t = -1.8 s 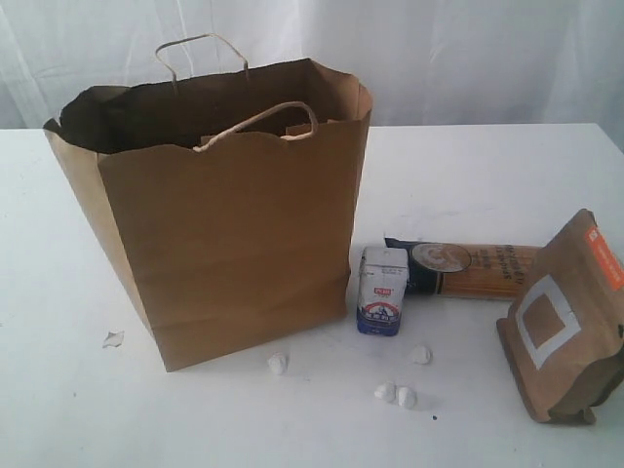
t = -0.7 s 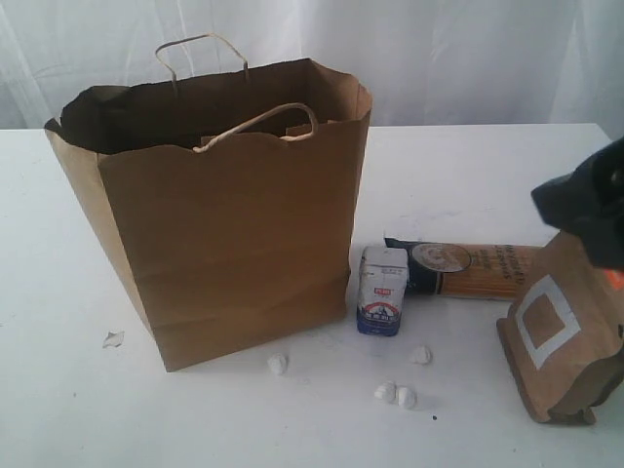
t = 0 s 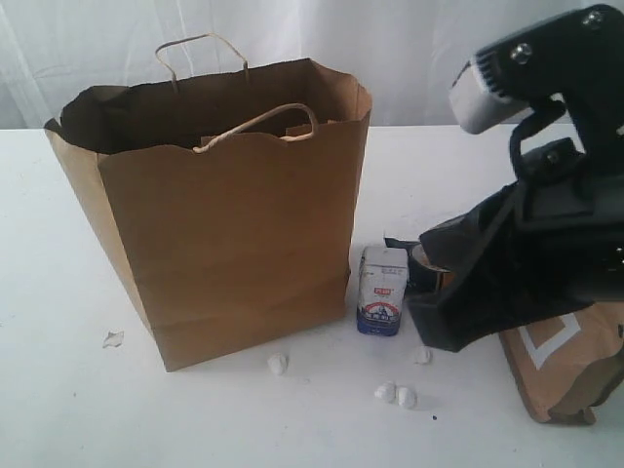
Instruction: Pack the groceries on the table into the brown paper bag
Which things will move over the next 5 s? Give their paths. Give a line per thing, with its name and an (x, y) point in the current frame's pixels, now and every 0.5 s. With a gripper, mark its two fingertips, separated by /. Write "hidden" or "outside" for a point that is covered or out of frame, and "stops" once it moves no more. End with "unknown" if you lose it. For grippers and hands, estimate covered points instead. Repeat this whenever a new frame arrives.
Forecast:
robot's right gripper: (436, 244)/(438, 243) (466, 221)/(466, 221) (510, 257)/(510, 257) (534, 36)/(534, 36) outside (495, 173)/(555, 157) (406, 245)/(463, 215) (378, 264)/(433, 237) (358, 274)/(411, 247) (363, 286)/(406, 264) (363, 281)/(406, 259)

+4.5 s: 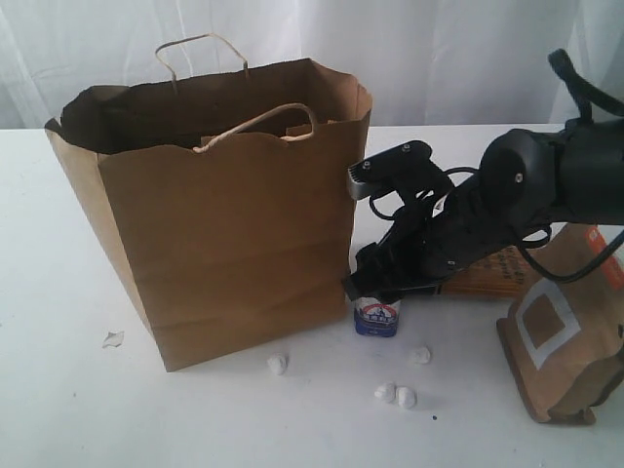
white and blue milk carton: (378, 292) (379, 288) (385, 287) (389, 264) (393, 242) (397, 220) (401, 193) (409, 140) (416, 62) (397, 15) hidden
robot's right gripper: (363, 286)/(406, 264) (363, 281)/(406, 259) (370, 275)/(413, 251) (376, 257)/(421, 231) (381, 236)/(428, 209) (387, 215)/(437, 187) (394, 194)/(446, 164) (405, 138)/(461, 105) (415, 35)/outside outside outside

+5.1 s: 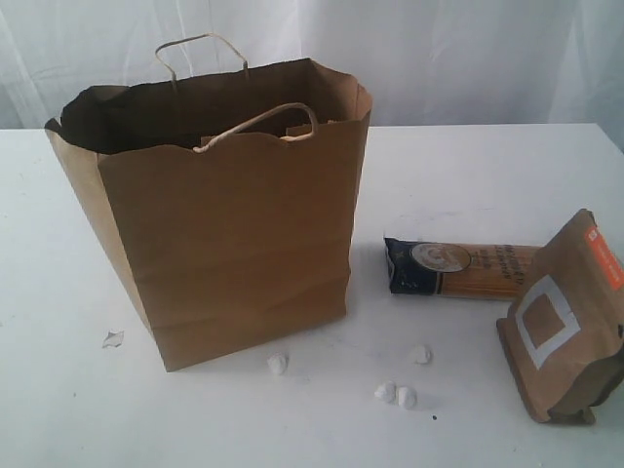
white and blue milk carton: hidden (177, 6) (196, 38) (215, 70) (234, 102) (244, 102) (249, 112) (246, 115) (244, 94) (244, 76) (241, 95)
robot's right gripper: outside outside (89, 30)/outside (186, 89)/(225, 35) (191, 103)/(229, 52) (209, 112)/(249, 62) (219, 124)/(257, 74) (226, 125)/(265, 75) (230, 95)/(268, 41) (226, 82)/(272, 37) (218, 96)/(265, 61)

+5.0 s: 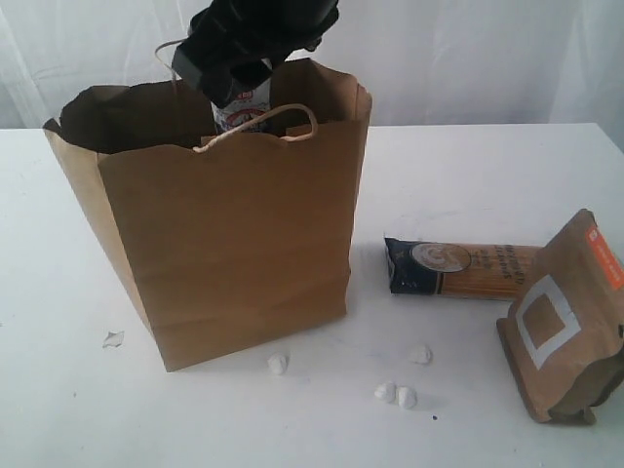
white and blue milk carton: (241, 95) (229, 108) (227, 106) (217, 102) (194, 106) (194, 111) (193, 104) stops
robot's right gripper: (218, 96)/(265, 61) (204, 104)/(253, 71) (192, 98)/(252, 60) (199, 93)/(269, 57) (149, 94)/(217, 59) (144, 89)/(212, 54) (161, 73)/(228, 36) (181, 53)/(248, 12) (251, 46)/outside (526, 99)/(591, 39) (541, 283)/(594, 225)

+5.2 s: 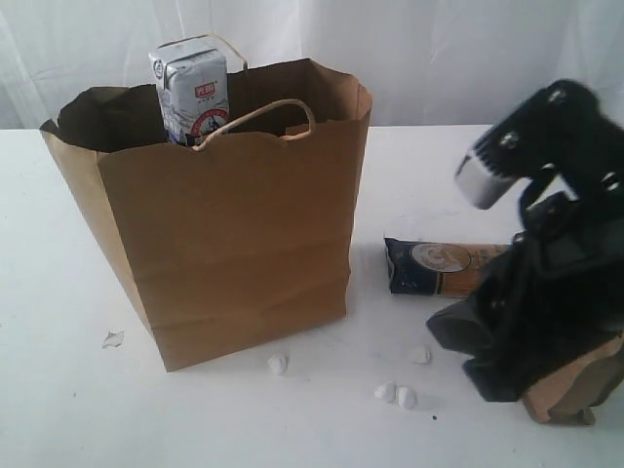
small white garlic clove: (278, 364) (278, 364) hidden hidden hidden hidden (308, 308) (360, 164) (348, 33) (308, 63) hidden
robot's right gripper: (442, 331)/(489, 281) (330, 376)/(367, 338) (277, 374)/(316, 341) (259, 370)/(297, 340) (271, 375)/(287, 362) (283, 366)/(288, 362) (305, 319)/(310, 315) (374, 172)/(380, 169) (349, 33)/(354, 31) (313, 75)/(319, 73) (300, 68)/(334, 54)

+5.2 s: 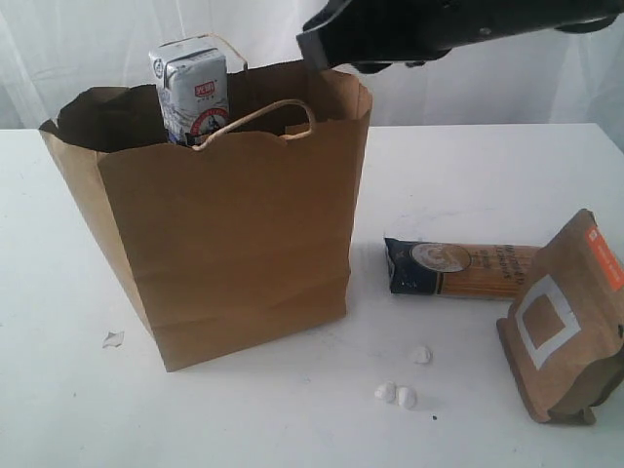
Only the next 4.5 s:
robot's right gripper: (316, 38)/(352, 23) (498, 2)/outside outside (563, 368)/(603, 346) (441, 377)/(472, 359) (408, 352)/(436, 337) (406, 362)/(434, 348) (410, 348)/(442, 334) (409, 368)/(441, 354) (416, 362)/(425, 357)

